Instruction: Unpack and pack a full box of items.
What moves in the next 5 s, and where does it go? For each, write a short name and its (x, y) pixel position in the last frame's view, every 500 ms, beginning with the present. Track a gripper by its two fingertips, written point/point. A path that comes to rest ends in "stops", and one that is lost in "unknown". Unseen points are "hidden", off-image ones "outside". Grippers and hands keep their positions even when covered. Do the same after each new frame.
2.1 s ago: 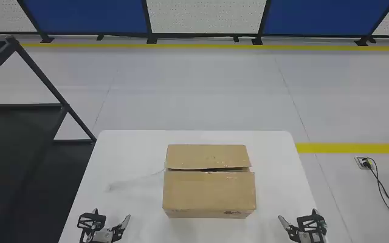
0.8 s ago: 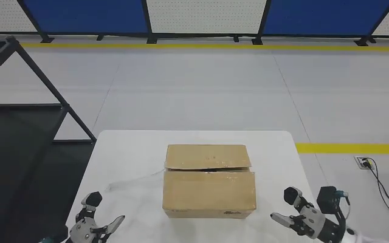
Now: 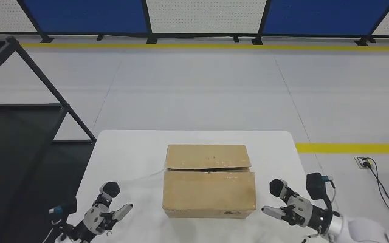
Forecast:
robot's left gripper: (113, 182)/(131, 207) (124, 180)/(133, 200) (130, 179)/(138, 194) (131, 178)/(138, 192) (139, 178)/(146, 192) (142, 179)/(150, 193) (141, 179)/(150, 193) (141, 179)/(150, 193) (141, 179)/(150, 193) (141, 179)/(150, 193) (137, 172)/(142, 188)
robot's right gripper: (263, 211)/(272, 182) (265, 197)/(269, 176) (253, 184)/(258, 173) (256, 210)/(249, 183) outside/(242, 219) outside/(244, 232) outside/(241, 230) outside/(239, 232) outside/(239, 228) (257, 210)/(251, 186) (246, 180)/(245, 181)

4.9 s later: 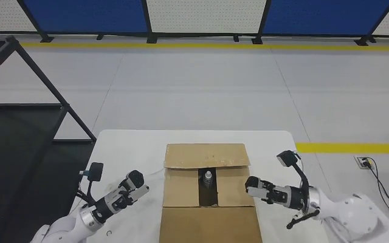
robot's left gripper: (140, 174)/(147, 189) (129, 168)/(132, 184) (129, 168)/(132, 184) (129, 168)/(132, 184) (131, 170)/(133, 188) (128, 173)/(129, 191) (128, 173)/(129, 191) (128, 173)/(129, 191) (120, 170)/(124, 186) (118, 175)/(123, 194) (115, 178)/(121, 196)
robot's right gripper: (247, 192)/(247, 184) (244, 160)/(245, 172) (241, 142)/(238, 154) (237, 130)/(236, 143) (229, 115)/(227, 134) (231, 105)/(232, 127) (219, 117)/(229, 137) (221, 111)/(226, 131) (208, 141)/(213, 154) (202, 151)/(209, 162) (189, 152)/(206, 166)

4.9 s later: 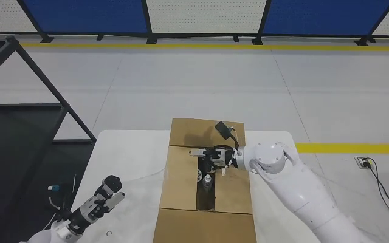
robot's left gripper: (116, 178)/(123, 196) (115, 178)/(120, 194) (117, 176)/(123, 191) (114, 175)/(119, 188) (114, 173)/(123, 185) (115, 179)/(129, 193) (113, 186)/(131, 194) (118, 190)/(139, 196) (119, 191)/(140, 196) (109, 182)/(132, 190) (96, 173)/(118, 186)
robot's right gripper: (190, 151)/(207, 165) (181, 154)/(196, 167) (175, 143)/(182, 155) (161, 141)/(167, 153) (145, 148)/(156, 161) (129, 158)/(142, 171) (133, 149)/(144, 159) (153, 140)/(160, 148) (161, 143)/(166, 151) (167, 143)/(171, 152) (176, 147)/(178, 154)

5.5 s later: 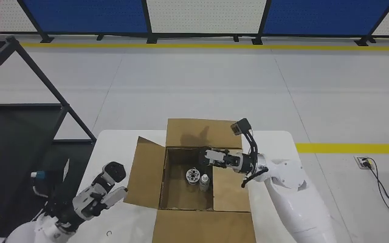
robot's left gripper: (121, 165)/(125, 192) (171, 176)/(180, 199) (175, 173)/(185, 184) (203, 185)/(223, 186) (215, 186)/(236, 188) (225, 169)/(244, 173) (251, 166)/(277, 169) (260, 163)/(286, 164) (227, 135)/(241, 134) (189, 135)/(196, 137) (174, 140)/(177, 138)
robot's right gripper: (207, 154)/(200, 154) (241, 164)/(231, 162) (258, 161)/(241, 160) (298, 180)/(271, 173) (291, 188)/(267, 180) (287, 211)/(259, 192) (305, 231)/(269, 202) (281, 202)/(268, 195) (281, 187)/(276, 193) (279, 183)/(275, 190) (270, 177)/(272, 186)

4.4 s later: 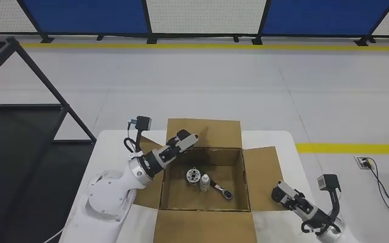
robot's left gripper: (189, 135)/(196, 137) (180, 137)/(184, 136) (154, 155)/(153, 149) (146, 168)/(142, 158) (152, 172)/(149, 161) (154, 173)/(152, 161) (150, 165)/(145, 156) (153, 158)/(137, 154) (154, 158)/(137, 153) (134, 162)/(109, 158) (124, 163)/(97, 158)
robot's right gripper: (279, 183)/(275, 190) (271, 179)/(272, 187) (263, 172)/(267, 182) (267, 163)/(272, 177) (262, 164)/(269, 179) (261, 163)/(268, 179) (244, 171)/(253, 178) (205, 185)/(222, 181) (198, 189)/(222, 180) (194, 187)/(226, 173) (192, 184)/(220, 172)

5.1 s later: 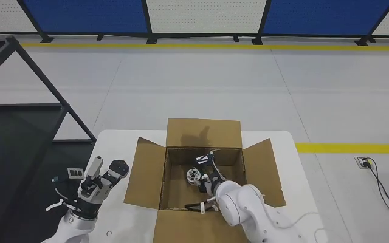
small white bottle: (205, 183) (208, 181) (211, 180) (215, 178) (293, 160) (321, 159) (315, 170) (309, 180) (307, 184) stops
robot's right gripper: (193, 183)/(217, 173) (201, 176)/(207, 174) (210, 176)/(218, 173) (213, 176)/(222, 173) (288, 137)/(297, 139) (319, 173)/(327, 177) (310, 177)/(317, 181) (311, 177)/(317, 181) (306, 176)/(313, 180) (295, 171)/(325, 188) (308, 159)/(344, 182)

